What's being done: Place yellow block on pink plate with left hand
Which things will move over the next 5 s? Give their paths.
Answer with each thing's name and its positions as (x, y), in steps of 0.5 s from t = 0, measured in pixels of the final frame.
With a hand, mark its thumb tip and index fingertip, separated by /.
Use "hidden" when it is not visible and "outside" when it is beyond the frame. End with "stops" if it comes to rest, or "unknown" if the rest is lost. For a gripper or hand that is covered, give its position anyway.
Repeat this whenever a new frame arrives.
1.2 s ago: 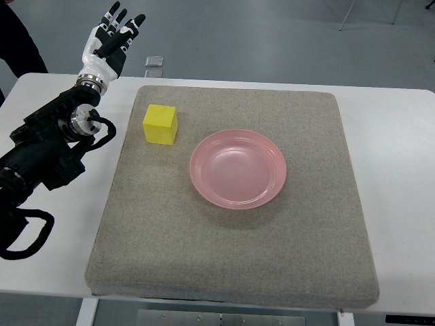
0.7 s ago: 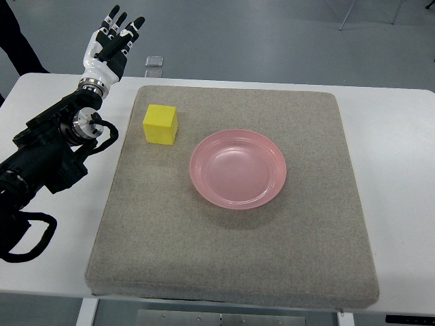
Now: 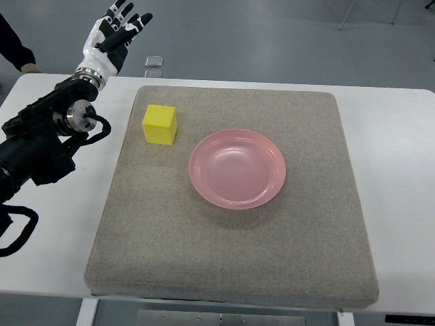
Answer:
yellow block: (160, 124) (160, 124) (160, 124) (160, 124) (160, 124) (160, 124) (159, 125) (157, 123) (155, 110) (184, 101) (221, 125)
black and white robot hand: (150, 16)/(124, 0) (153, 50)/(145, 26) (156, 85)/(167, 52) (158, 119)/(188, 78) (155, 126)/(186, 86) (152, 133)/(184, 95) (153, 134)/(179, 105) (153, 132)/(174, 111) (154, 117)/(171, 97) (181, 110)/(201, 88) (214, 135)/(241, 114)

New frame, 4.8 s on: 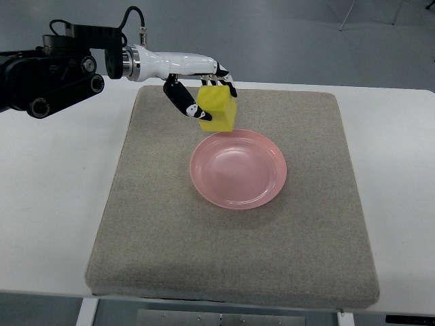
yellow block: (217, 109) (227, 147) (221, 156) (227, 162) (230, 165) (232, 167) (235, 169) stops
black and white robot hand: (211, 119)/(236, 96) (219, 157)/(248, 139) (213, 166)/(241, 148) (212, 170)/(251, 142) (204, 149)/(235, 114) (194, 123)/(213, 79) (185, 96)/(191, 45) (174, 76)/(171, 32) (163, 58)/(151, 26) (146, 37)/(129, 16) (134, 25)/(116, 10)

